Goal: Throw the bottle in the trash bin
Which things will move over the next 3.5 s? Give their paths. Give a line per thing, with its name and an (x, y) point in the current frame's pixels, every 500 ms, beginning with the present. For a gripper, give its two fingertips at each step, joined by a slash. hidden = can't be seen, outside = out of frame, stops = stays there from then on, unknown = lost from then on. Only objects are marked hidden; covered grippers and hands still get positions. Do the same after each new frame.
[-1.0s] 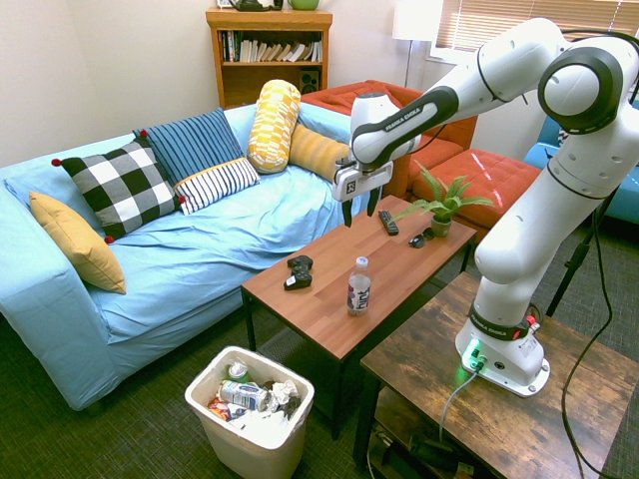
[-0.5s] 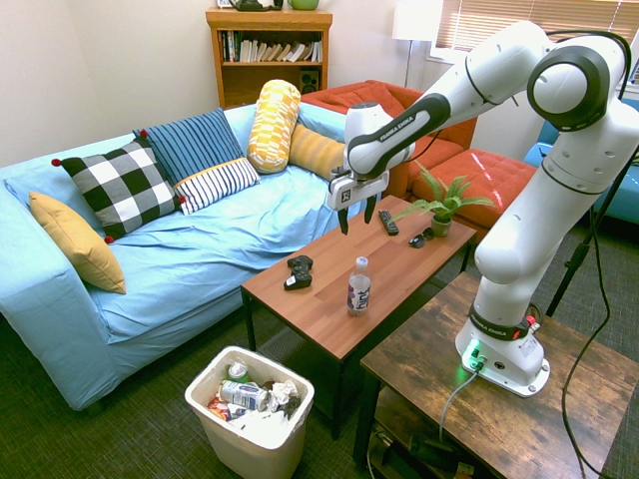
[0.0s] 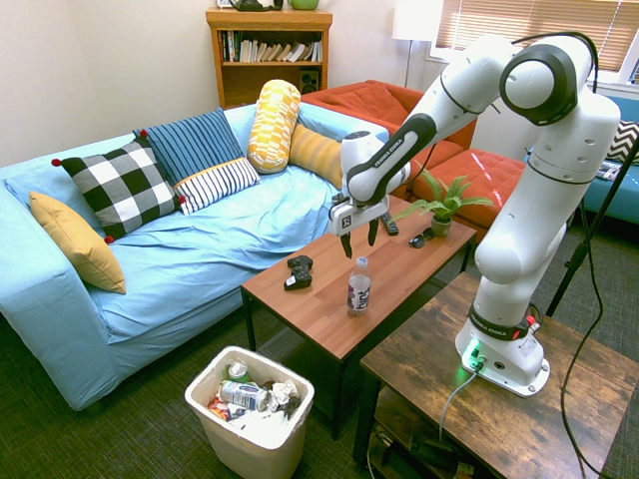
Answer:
clear plastic water bottle: (358, 288) (358, 288) (358, 288) (359, 288) (354, 286) (300, 286) (264, 323) (245, 343)
robot gripper: (349, 257)/(371, 245) (354, 273)/(375, 260) (354, 274)/(374, 261) (356, 270)/(368, 262) (350, 269)/(359, 262) (299, 273)/(308, 265) (258, 314)/(268, 306) (236, 336)/(247, 327)

